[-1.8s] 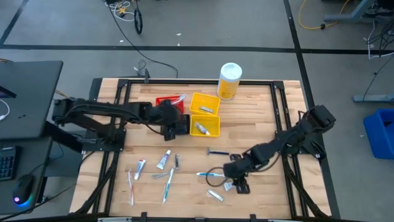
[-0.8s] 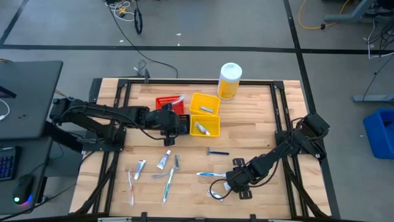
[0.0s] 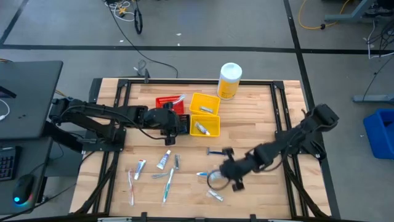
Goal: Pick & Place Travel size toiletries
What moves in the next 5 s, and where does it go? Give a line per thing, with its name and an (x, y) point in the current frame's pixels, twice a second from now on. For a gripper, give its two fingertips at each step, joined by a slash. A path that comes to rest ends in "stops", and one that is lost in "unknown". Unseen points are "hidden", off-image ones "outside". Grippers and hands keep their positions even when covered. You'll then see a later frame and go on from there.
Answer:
white and blue toothpaste tube: (219, 175) (205, 132) (204, 127) (204, 126) stops
robot's left gripper: (185, 122)/(185, 126) (185, 122)/(185, 127) (185, 122)/(185, 127) (184, 131)/(184, 135) (181, 139)/(181, 143) (181, 150)/(181, 155) (184, 162)/(184, 166) (184, 166)/(184, 171) (184, 164)/(184, 168) (186, 158)/(186, 162) (173, 137)/(174, 141)
robot's right gripper: (220, 174)/(220, 170) (206, 130)/(206, 126) (206, 129)/(207, 124) (205, 134)/(205, 127) (210, 152)/(209, 145) (211, 164)/(209, 156) (211, 175)/(209, 167) (212, 176)/(211, 168) (224, 166)/(224, 159) (223, 158)/(223, 150) (221, 156)/(222, 148)

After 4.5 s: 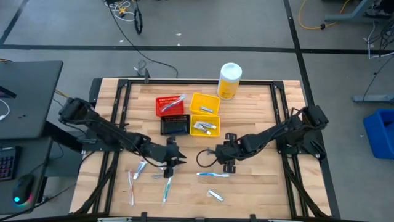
silver nail clipper: (215, 195) (215, 195) (215, 195) (215, 195) (215, 195) (215, 195) (215, 195) (215, 195) (216, 193) (215, 185) (210, 165)
robot's left gripper: (186, 158)/(186, 162) (173, 137)/(174, 141) (171, 129)/(172, 133) (171, 116)/(172, 120) (174, 113)/(176, 116) (177, 116)/(178, 119) (187, 122)/(188, 125) (189, 131)/(189, 135) (188, 135)/(188, 139) (188, 136)/(188, 140) (187, 139)/(188, 143)
robot's right gripper: (223, 158)/(223, 150) (221, 156)/(222, 148) (222, 142)/(223, 135) (220, 124)/(222, 117) (221, 122)/(223, 115) (219, 153)/(219, 146) (220, 179)/(220, 171) (216, 196)/(217, 188) (219, 198)/(219, 190) (219, 194)/(219, 190) (215, 179)/(214, 176)

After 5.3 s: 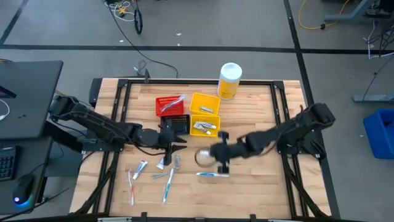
silver nail clipper: (207, 153) (208, 110) (210, 103) stops
blue and white toothbrush: (213, 175) (213, 175) (213, 175) (213, 175) (213, 175) (213, 175) (213, 175) (213, 175) (213, 175) (207, 169) (200, 158)
robot's left gripper: (187, 142)/(187, 147) (187, 143)/(187, 147) (187, 143)/(187, 147) (187, 143)/(187, 147) (187, 143)/(187, 147) (187, 143)/(187, 147) (187, 143)/(187, 147) (187, 141)/(187, 146) (187, 142)/(187, 146) (187, 144)/(187, 148) (197, 151)/(196, 157)
robot's right gripper: (211, 155)/(211, 152) (211, 113)/(212, 110) (211, 106)/(212, 103) (210, 108)/(211, 105) (208, 111)/(210, 105) (214, 135)/(214, 127) (224, 174)/(222, 164) (225, 178)/(224, 170) (223, 175)/(222, 171) (216, 171)/(216, 168) (210, 159)/(209, 155)

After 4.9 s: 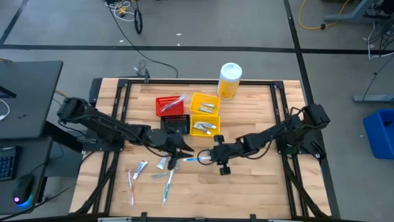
blue and white toothbrush: (200, 158) (199, 154) (198, 154) (197, 153) (190, 150) (186, 134) hidden hidden hidden (173, 101) (173, 101)
robot's left gripper: (194, 152)/(193, 156) (203, 152)/(202, 160) (201, 150)/(201, 157) (201, 151)/(201, 153) (200, 153)/(200, 154) (189, 131)/(189, 132) (183, 102)/(184, 103) (181, 99)/(181, 100) (178, 98)/(181, 103) (174, 103)/(177, 108) (173, 129)/(175, 135)
robot's right gripper: (210, 160)/(210, 156) (209, 157)/(208, 153) (206, 156)/(206, 152) (204, 155)/(204, 151) (206, 156)/(205, 150) (209, 159)/(209, 149) stops

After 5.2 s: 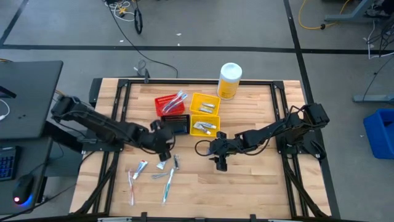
dark blue razor: (217, 152) (217, 152) (217, 152) (217, 152) (217, 152) (206, 150) (200, 148) (200, 148) (201, 148) (200, 146) (197, 141)
robot's left gripper: (172, 137)/(174, 143) (169, 150)/(171, 156) (168, 158)/(170, 164) (171, 161)/(173, 167) (172, 160)/(173, 166) (176, 156)/(178, 162) (183, 147)/(185, 154) (192, 146)/(194, 153) (197, 144)/(198, 152) (200, 145)/(200, 148) (196, 140)/(197, 142)
robot's right gripper: (210, 159)/(210, 150) (210, 159)/(210, 150) (211, 159)/(212, 150) (219, 156)/(220, 149) (219, 155)/(219, 153) (205, 155)/(205, 154) (203, 143)/(203, 142) (199, 150)/(199, 148) (199, 149)/(199, 148) (199, 148)/(198, 146) (200, 146)/(200, 141)

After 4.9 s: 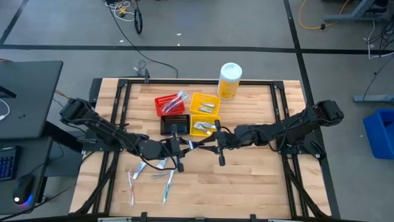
dark blue razor: (199, 144) (190, 129) hidden hidden hidden hidden (174, 128) stops
robot's left gripper: (198, 142)/(198, 144) (190, 130)/(191, 131) (178, 123)/(179, 124) (173, 125)/(174, 127) (175, 124)/(175, 127) (177, 123)/(179, 128) (175, 142)/(178, 147) (163, 152)/(168, 158) (161, 155)/(166, 161) (164, 156)/(167, 161) (167, 158)/(168, 160)
robot's right gripper: (199, 148)/(199, 143) (209, 146)/(211, 139) (209, 146)/(211, 139) (209, 146)/(211, 139) (209, 146)/(211, 139) (210, 146)/(212, 139) (210, 147)/(213, 139) (210, 150)/(212, 141) stops

